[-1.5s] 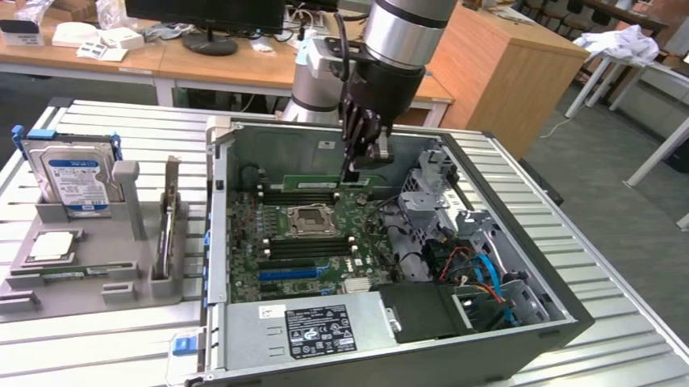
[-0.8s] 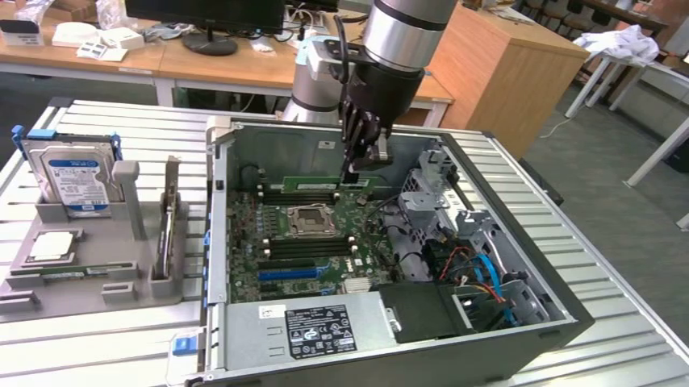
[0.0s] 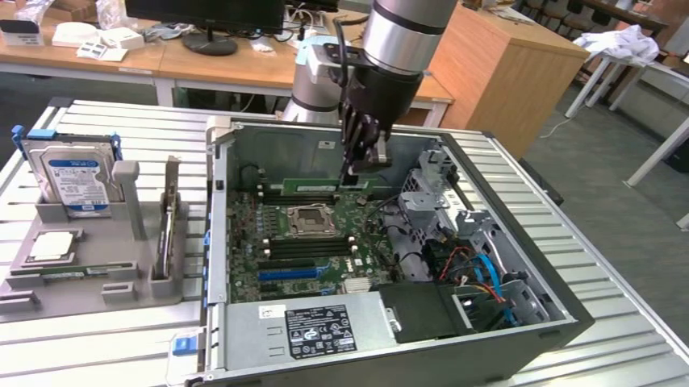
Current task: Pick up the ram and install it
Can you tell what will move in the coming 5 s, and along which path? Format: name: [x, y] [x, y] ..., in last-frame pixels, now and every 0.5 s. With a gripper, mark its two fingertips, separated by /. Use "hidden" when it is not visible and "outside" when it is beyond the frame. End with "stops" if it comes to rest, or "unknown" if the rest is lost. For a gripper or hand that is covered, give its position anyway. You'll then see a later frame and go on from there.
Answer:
green RAM stick: [331, 186] [330, 188] [329, 190] [328, 192] [327, 194] [326, 196] [325, 200] [324, 204] [323, 208] stops
gripper: [346, 182]/[346, 183] [346, 183]/[346, 184] [345, 185]/[345, 186] [344, 187]/[345, 188] [344, 190]/[344, 191] [343, 192]/[343, 193] [342, 194]/[343, 195] [341, 200]/[341, 201] [340, 204]/[340, 205] stops

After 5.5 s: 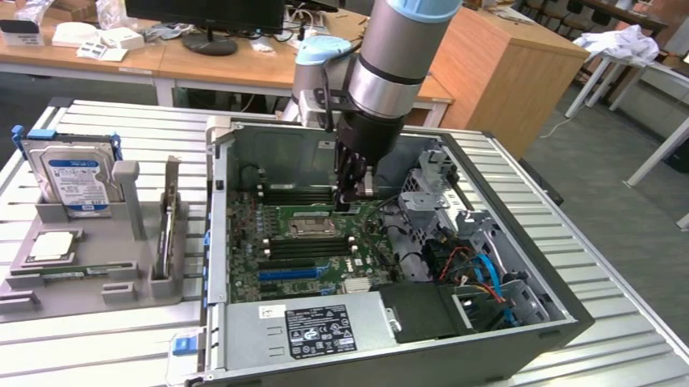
green RAM stick: [322, 213] [321, 215] [321, 217] [320, 219] [320, 221] [319, 223] [319, 226] [318, 228] [317, 231] stops
gripper: [339, 208]/[339, 209] [339, 210]/[339, 211] [338, 212]/[338, 213] [337, 214]/[338, 215] [337, 217]/[337, 218] [336, 219]/[336, 220] [335, 222]/[336, 223] [335, 224]/[335, 225] [334, 227]/[334, 228] stops

